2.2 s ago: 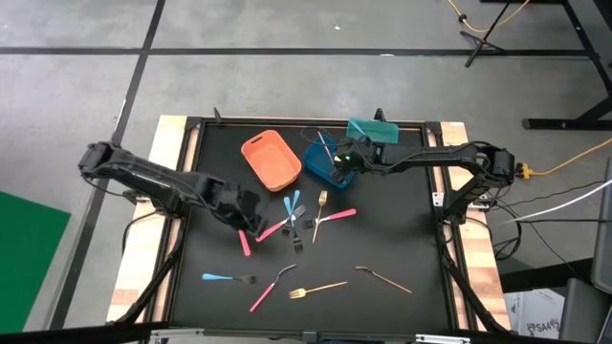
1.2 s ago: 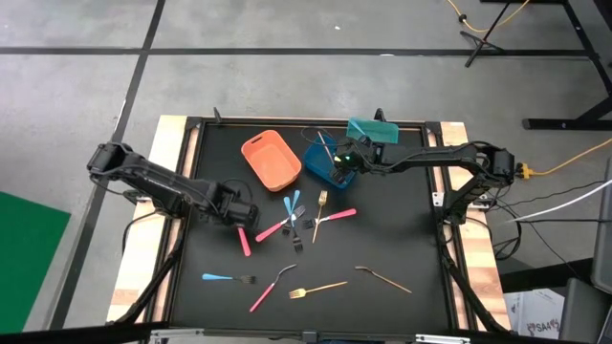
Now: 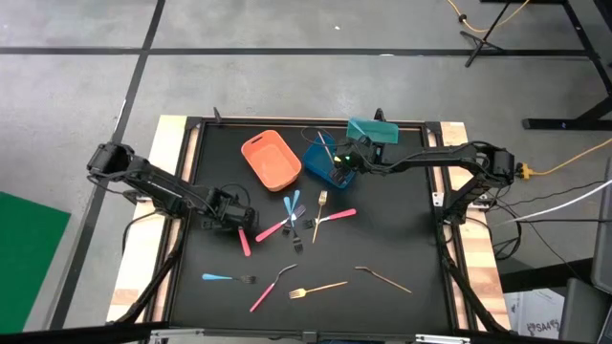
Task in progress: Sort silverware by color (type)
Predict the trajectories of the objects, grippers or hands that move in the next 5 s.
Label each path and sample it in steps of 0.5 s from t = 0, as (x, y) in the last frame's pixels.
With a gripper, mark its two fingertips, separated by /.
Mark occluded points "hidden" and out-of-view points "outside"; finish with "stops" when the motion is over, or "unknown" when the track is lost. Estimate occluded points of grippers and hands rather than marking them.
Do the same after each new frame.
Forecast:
pink-handled fork: (242, 233) (242, 233) (239, 234) (237, 233) (244, 228) (257, 212) (265, 184) (266, 169) (266, 172) (268, 170) (270, 168)
robot's left gripper: (237, 227)/(245, 227) (237, 228)/(244, 228) (236, 229)/(240, 229) (237, 228)/(239, 228) (245, 225)/(247, 225) (263, 202)/(265, 203) (268, 174)/(270, 174) (268, 161)/(269, 161) (269, 168)/(271, 167) stops

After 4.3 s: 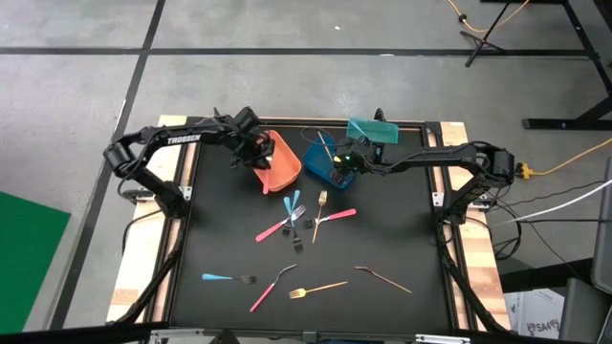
robot's left gripper: (269, 169)/(271, 169) (269, 167)/(272, 165) (269, 166)/(272, 164) (269, 166)/(272, 164) (272, 164)/(275, 163) (272, 153)/(275, 152) (273, 150)/(276, 150) (277, 158)/(280, 160) (281, 167)/(283, 170) stops
robot's right gripper: (334, 162)/(340, 156) (334, 162)/(340, 156) (334, 162)/(340, 156) (334, 162)/(340, 156) (334, 162)/(340, 156) (334, 162)/(340, 156) (327, 168)/(332, 161) (318, 188)/(318, 178) (320, 212)/(315, 203) stops

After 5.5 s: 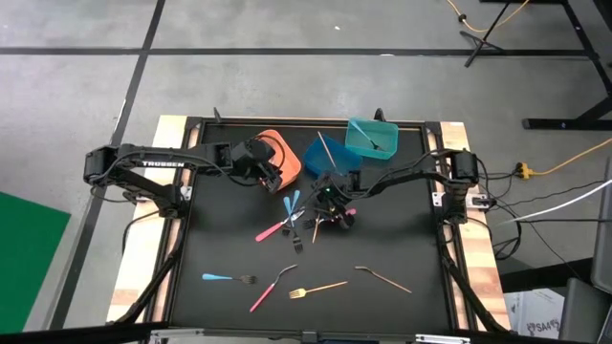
gold fork: (319, 214) (319, 215) (319, 217) (318, 218) (318, 217) (321, 215) (323, 212) (326, 203) (334, 181) (336, 155) (335, 143)
pink-handled fork: (331, 218) (331, 219) (329, 224) (325, 229) stops
robot's right gripper: (321, 218)/(316, 211) (322, 218)/(317, 212) (321, 216)/(320, 214) (320, 217)/(320, 217) (320, 217)/(320, 217) (321, 216)/(321, 216) (332, 209)/(332, 209) (333, 202)/(333, 202) (339, 187)/(339, 187) (347, 155)/(347, 154) (336, 143)/(336, 143)

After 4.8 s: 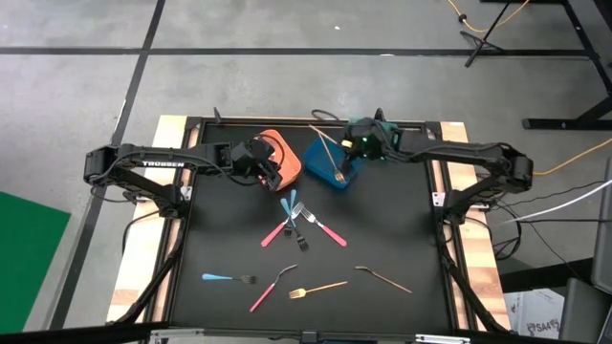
gold fork: (334, 141) (338, 146) (337, 150) (334, 153) stops
robot's left gripper: (279, 165)/(281, 168) (279, 165)/(281, 168) (279, 165)/(282, 168) (279, 165)/(282, 168) (279, 165)/(282, 168) (279, 165)/(282, 168) (279, 165)/(282, 168) (279, 165)/(282, 168) (280, 169)/(283, 172) (283, 200)/(284, 203) (277, 227)/(277, 231)
robot's right gripper: (337, 144)/(337, 144) (338, 148)/(338, 148) (336, 152)/(336, 152) (336, 157)/(336, 157) stops

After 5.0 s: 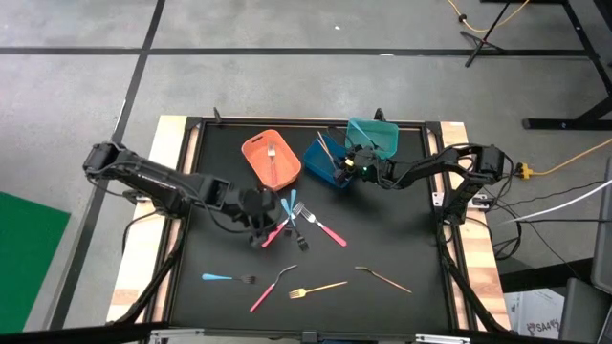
blue-handled fork: (229, 278) (229, 278) (229, 278) (229, 278) hidden hidden hidden hidden hidden hidden (292, 213)
robot's left gripper: (277, 227)/(277, 231) (271, 241)/(272, 245) (244, 262)/(244, 266) (234, 272)/(234, 276) (233, 275)/(233, 279) (235, 273)/(234, 278) (235, 274)/(235, 274) (240, 271)/(240, 272) (258, 257)/(258, 257) (275, 232)/(275, 232) (294, 213)/(293, 213)
robot's right gripper: (334, 161)/(338, 158) (334, 161)/(338, 158) (334, 161)/(338, 158) (334, 161)/(338, 158) (334, 161)/(338, 158) (334, 161)/(338, 158) (334, 161)/(338, 158) (328, 162)/(331, 159) (323, 158)/(327, 154) (318, 174)/(319, 170) (319, 182)/(320, 180)

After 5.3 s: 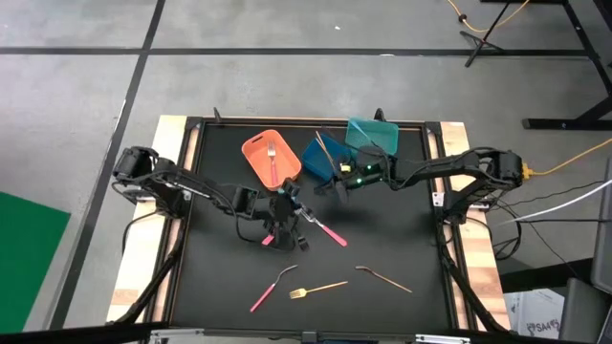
blue-handled fork: (299, 206) (302, 204) (305, 200) (306, 197) (307, 197) (308, 196) (309, 194) (310, 192) (326, 166) (352, 139) (366, 133)
robot's left gripper: (301, 205)/(301, 206) (304, 204)/(304, 204) (310, 200)/(310, 201) (311, 198)/(311, 198) (311, 197)/(311, 197) (313, 196)/(313, 196) (313, 195)/(312, 197) (312, 196)/(311, 198) (307, 200)/(307, 203) stops
robot's right gripper: (315, 193)/(315, 190) (311, 194)/(313, 191) (311, 199)/(312, 195) (311, 204)/(313, 201) (311, 205)/(313, 201) (311, 204)/(312, 202) (312, 201)/(312, 201) (313, 199)/(313, 199) (326, 172)/(326, 172) (356, 140)/(356, 140) (370, 137)/(370, 137)

